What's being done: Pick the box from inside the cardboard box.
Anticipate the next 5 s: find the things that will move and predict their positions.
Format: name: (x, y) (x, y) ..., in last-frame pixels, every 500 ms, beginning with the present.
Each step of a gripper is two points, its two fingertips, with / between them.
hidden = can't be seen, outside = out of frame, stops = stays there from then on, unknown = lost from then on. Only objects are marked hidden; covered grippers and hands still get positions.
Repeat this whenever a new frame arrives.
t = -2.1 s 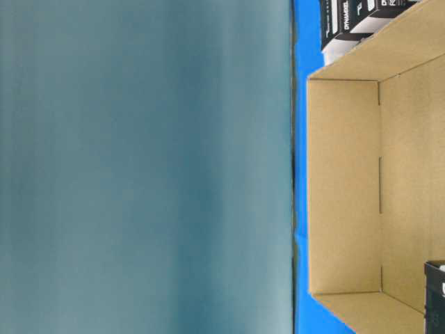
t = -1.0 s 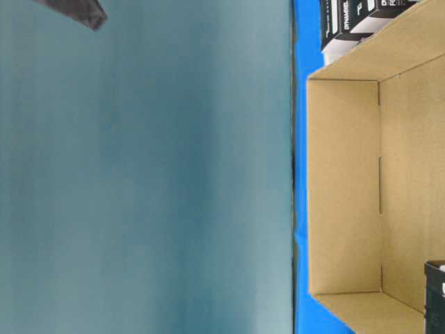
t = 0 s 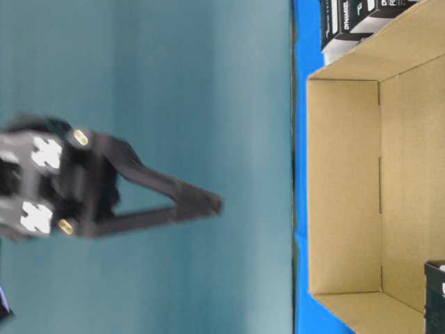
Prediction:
small black Dynamixel box: (439, 301) (439, 301) (439, 301) (439, 301) (439, 301) (439, 301) (436, 300) (431, 299) (416, 292) (408, 288) (407, 288)
black robot gripper: (219, 205)/(220, 202) (224, 249)/(234, 236) (228, 293)/(247, 270) (304, 283)/(317, 255) (411, 306)/(402, 272) (444, 312)/(429, 278) (440, 313)/(423, 276) (431, 308)/(407, 268) (393, 294)/(378, 256) (374, 294)/(363, 257) (224, 286)/(235, 261)

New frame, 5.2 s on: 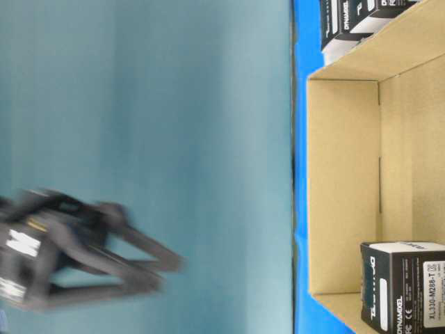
small black Dynamixel box: (407, 287) (407, 287) (407, 287) (407, 287) (407, 287) (407, 287) (407, 287) (405, 287) (371, 285) (247, 266) (75, 205)
black robot gripper: (161, 282)/(181, 263) (92, 262)/(119, 248) (131, 267)/(148, 252) (251, 279)/(247, 264) (336, 291)/(320, 275) (398, 295)/(374, 280) (429, 291)/(399, 278) (443, 291)/(413, 278) (401, 290)/(378, 278) (267, 270)/(260, 261) (85, 206)/(97, 204)

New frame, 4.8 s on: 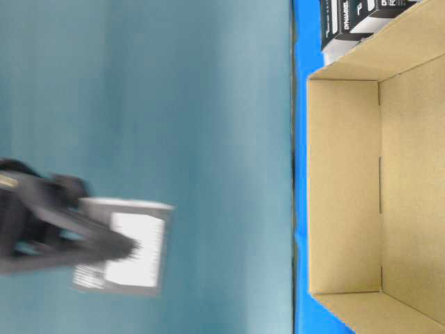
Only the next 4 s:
small black Dynamixel box: (122, 246) (18, 158) hidden hidden hidden hidden hidden hidden hidden
black robot gripper: (136, 247)/(143, 240) (23, 157)/(44, 160) outside outside outside outside outside outside outside

